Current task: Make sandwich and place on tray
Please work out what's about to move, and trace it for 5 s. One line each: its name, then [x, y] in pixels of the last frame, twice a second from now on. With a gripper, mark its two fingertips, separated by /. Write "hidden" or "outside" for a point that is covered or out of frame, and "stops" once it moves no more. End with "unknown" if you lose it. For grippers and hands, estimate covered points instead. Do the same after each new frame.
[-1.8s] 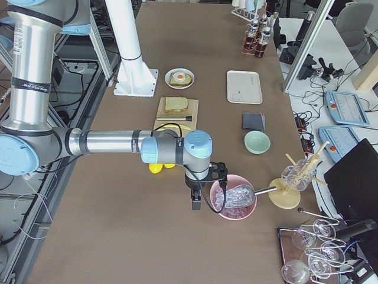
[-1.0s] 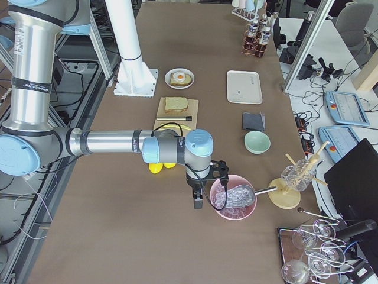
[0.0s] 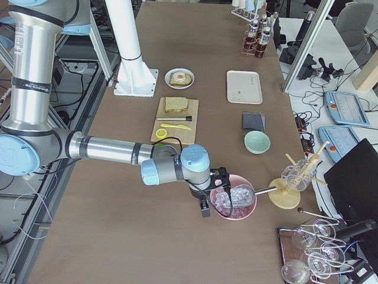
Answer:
robot's left gripper: outside outside outside outside outside outside outside/[223, 3] stops
robot's right gripper: [201, 193]/[206, 213] [210, 186]/[216, 206] [212, 182]/[215, 202] [208, 181]/[211, 202] [214, 163]/[220, 182] [223, 127]/[229, 143] [211, 100]/[212, 113] [188, 93]/[188, 106] [171, 96]/[171, 108] [167, 99]/[167, 111] [167, 102]/[166, 112]

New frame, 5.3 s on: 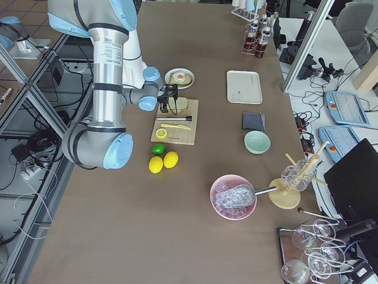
plain bread slice: [176, 104] [176, 104] [177, 104] [178, 102] [181, 96] [184, 90] [183, 85] [182, 81] [180, 77] stops
robot's right gripper: [167, 103]/[166, 112] [166, 106]/[166, 114] [166, 106]/[166, 113] [167, 107]/[167, 110] [171, 105]/[171, 106] [175, 93]/[175, 93] [178, 80]/[178, 80] [174, 74]/[174, 74] [172, 74]/[172, 74] [172, 76]/[172, 76] [171, 78]/[171, 78]

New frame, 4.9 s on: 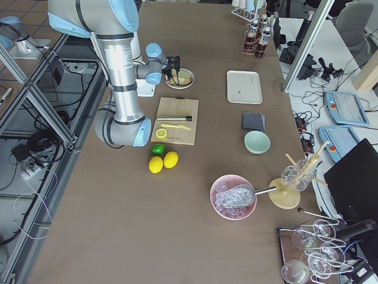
robot's left gripper: outside/[223, 4] outside/[223, 4] outside/[223, 4] [227, 0]/[223, 4] [226, 1]/[223, 5] [225, 0]/[222, 5] outside/[221, 3] outside/[222, 1] [225, 4]/[222, 8] [216, 20]/[215, 23] [204, 40]/[204, 43]
robot's right gripper: [171, 78]/[171, 78] [173, 75]/[173, 82] [185, 75]/[184, 88] [206, 88]/[207, 100] [225, 107]/[229, 118] [222, 137]/[229, 152] [204, 168]/[210, 186] [213, 158]/[219, 176] [213, 155]/[220, 172] [211, 157]/[217, 175] [208, 159]/[214, 177]

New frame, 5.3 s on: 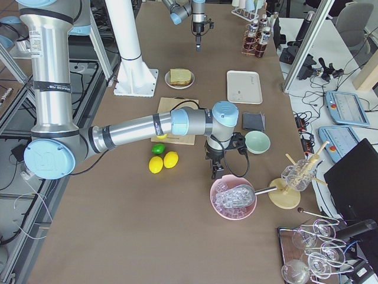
plain bread slice: [180, 76] [180, 76] [180, 76] [179, 76] [178, 76] [185, 74] [199, 72] [219, 73] [229, 76] [238, 80] [245, 82]
round white plate: [180, 79] [180, 79] [180, 79] [179, 79] [178, 79] [186, 76] [200, 75] [219, 76] [229, 79] [238, 82] [245, 85]
bread slice with fried egg: [180, 79] [180, 79] [180, 79] [180, 79] [179, 79] [186, 77] [200, 75] [220, 76] [229, 79] [238, 83] [246, 85]
robot's left gripper: [196, 52]/[195, 54] [185, 62]/[184, 64] [182, 66]/[181, 67] [181, 69]/[181, 70] [179, 71]/[179, 71] [182, 70]/[182, 70] [196, 66]/[196, 66] [218, 67]/[218, 67] [236, 68]/[236, 68] [243, 71]/[243, 72] [242, 73]/[243, 74]

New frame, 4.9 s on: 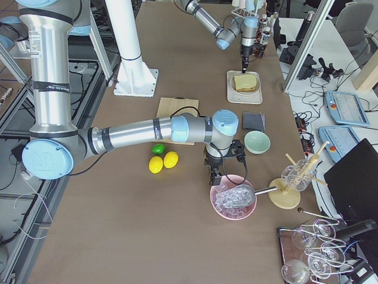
robot's left gripper: [242, 73]/[243, 73] [242, 69]/[243, 72] [236, 57]/[237, 60] [225, 30]/[225, 34] [223, 3]/[221, 9] outside outside stops
robot's right gripper: [206, 165]/[212, 183] [207, 165]/[212, 183] [207, 165]/[212, 183] [206, 166]/[212, 184] [204, 169]/[208, 188] [202, 174]/[206, 193] [200, 177]/[203, 197] stops

